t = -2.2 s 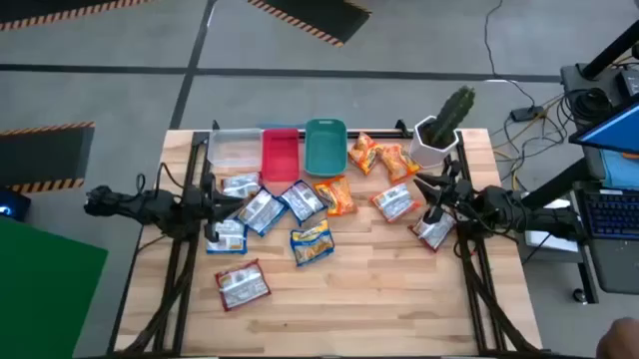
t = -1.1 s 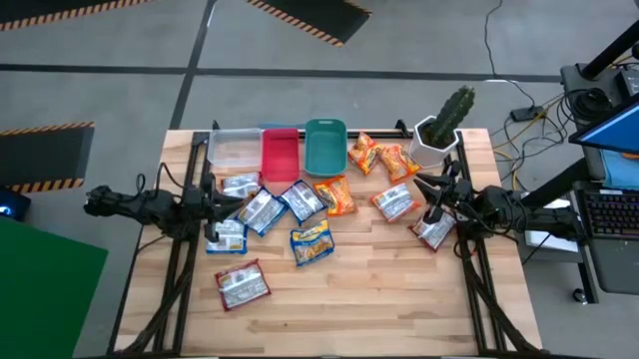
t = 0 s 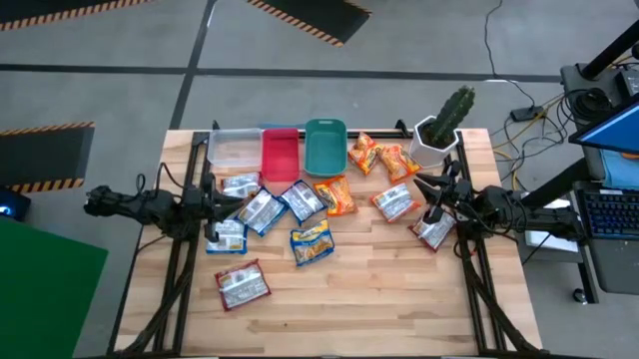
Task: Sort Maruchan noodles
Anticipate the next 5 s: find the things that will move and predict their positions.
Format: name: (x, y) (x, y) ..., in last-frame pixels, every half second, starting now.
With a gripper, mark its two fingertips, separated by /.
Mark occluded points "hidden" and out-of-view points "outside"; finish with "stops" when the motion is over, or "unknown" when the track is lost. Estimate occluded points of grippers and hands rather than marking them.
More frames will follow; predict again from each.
robot's left gripper: (243, 201)/(243, 203) (243, 201)/(243, 203) (235, 191)/(235, 194) (232, 183)/(232, 185) (252, 188)/(252, 190) (281, 202)/(282, 205) (292, 204)/(292, 215) (299, 210)/(296, 221) (301, 206)/(298, 217) (300, 211)/(299, 212) (305, 198)/(305, 198)
robot's right gripper: (410, 181)/(412, 178) (410, 181)/(412, 178) (410, 181)/(412, 178) (405, 192)/(405, 190) (405, 189)/(406, 187) (409, 182)/(410, 180) (426, 163)/(427, 160) (442, 156)/(442, 153) (447, 153)/(448, 150) (441, 156)/(442, 153) (438, 159)/(438, 156)

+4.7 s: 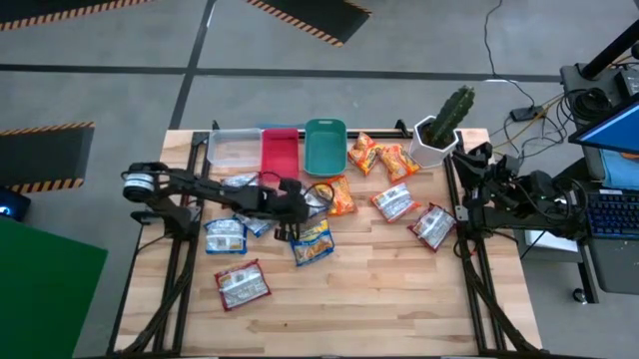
dark blue noodle packet: (309, 203) (311, 179) (293, 137) (270, 123) (250, 128) (231, 144) (233, 147) (235, 150) stops
robot's left gripper: (302, 211)/(302, 211) (304, 181)/(304, 182) (285, 134)/(285, 134) (241, 114)/(241, 114) (237, 124)/(237, 124) (234, 135)/(234, 135) (239, 143)/(239, 143) (242, 145)/(242, 146) (241, 145)/(244, 149) (261, 132)/(264, 137) (291, 167)/(292, 173)
robot's right gripper: (441, 157)/(442, 153) (434, 161)/(435, 158) (429, 163)/(430, 160) (428, 163)/(429, 160) (427, 164)/(428, 160) (426, 165)/(427, 161) (426, 164)/(427, 161) (426, 164)/(427, 161) (427, 164)/(428, 161) (427, 164)/(428, 161) (415, 175)/(416, 173)

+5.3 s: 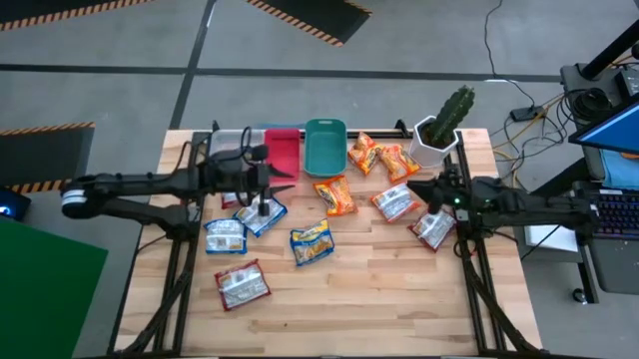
orange and white noodle packet: (395, 202) (395, 202) (395, 202) (395, 202) (395, 202) (395, 202) (395, 202) (393, 203) (380, 194) (350, 172) (334, 146)
robot's left gripper: (294, 178)/(294, 184) (286, 160)/(288, 166) (286, 157)/(288, 163) (286, 157)/(288, 163) (286, 158)/(288, 164) (286, 159)/(288, 165) (286, 159)/(288, 165) (286, 159)/(288, 165) (286, 155)/(288, 161) (286, 152)/(289, 158) (285, 147)/(289, 152)
robot's right gripper: (400, 187)/(402, 185) (384, 184)/(386, 183) (394, 194)/(397, 192) (386, 207)/(395, 203) (381, 218)/(391, 210) (382, 224)/(392, 216) (376, 218)/(386, 209) (381, 213)/(383, 211) (379, 206)/(379, 206) (353, 177)/(353, 177) (338, 141)/(338, 141)

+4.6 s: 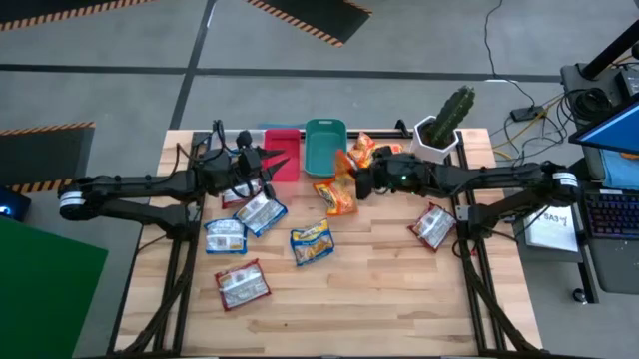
orange and white noodle packet: (344, 168) (331, 141) (310, 137) (306, 139) (307, 144) (308, 151) (309, 162) (310, 165) stops
robot's left gripper: (286, 151)/(289, 156) (285, 146)/(289, 152) (285, 147)/(289, 152) (286, 147)/(289, 152) (286, 147)/(289, 152) (286, 147)/(289, 152) (290, 148)/(292, 154) (290, 148)/(293, 154) (290, 148)/(293, 154) (291, 165)/(293, 171) (268, 204)/(271, 209)
robot's right gripper: (348, 168)/(348, 168) (333, 140)/(334, 140) (311, 143)/(311, 143) (310, 143)/(310, 143) (307, 144)/(313, 143) (319, 158)/(328, 154) (315, 173)/(324, 168) (316, 175)/(324, 169) (315, 169)/(323, 164) (331, 188)/(336, 178) (345, 205)/(347, 193)

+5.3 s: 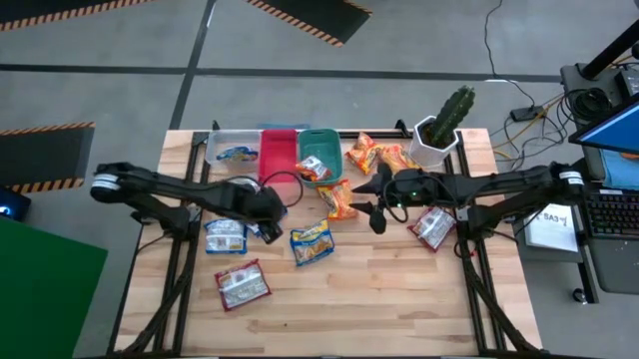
blue and white noodle packet: (261, 211) (261, 211) (261, 211) (261, 211) (259, 205) (253, 180) (247, 156) (240, 137) (235, 143) stops
robot's left gripper: (268, 213)/(274, 221) (265, 211)/(274, 223) (266, 212)/(275, 223) (270, 216)/(273, 220) (274, 214)/(274, 214) (266, 173)/(266, 173) (245, 118)/(245, 118) (244, 128)/(244, 128) (242, 136)/(242, 136) (247, 139)/(247, 139) (241, 126)/(243, 132)

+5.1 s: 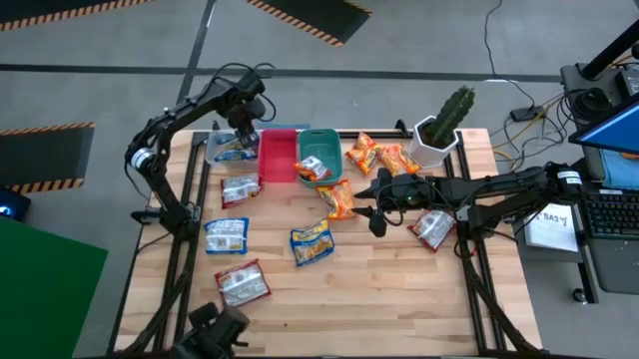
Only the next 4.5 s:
dark red noodle packet: (433, 226) (433, 226) (433, 226) (433, 226) (433, 226) (433, 226) (433, 227) (427, 227) (397, 211) (364, 190)
robot's left gripper: (243, 129)/(246, 134) (280, 157)/(281, 161) (290, 181)/(290, 187) (288, 181)/(288, 187) (289, 181)/(289, 186) (289, 181)/(289, 186) (289, 181)/(289, 186) (291, 178)/(291, 183) (279, 165)/(279, 171) (260, 163)/(260, 169)
robot's right gripper: (351, 209)/(354, 197) (349, 209)/(353, 200) (351, 207)/(358, 202) (389, 220)/(399, 216) (404, 241)/(414, 234) (414, 239)/(422, 231) (415, 236)/(420, 231) (413, 232)/(413, 232) (391, 206)/(391, 206) (350, 179)/(350, 179)

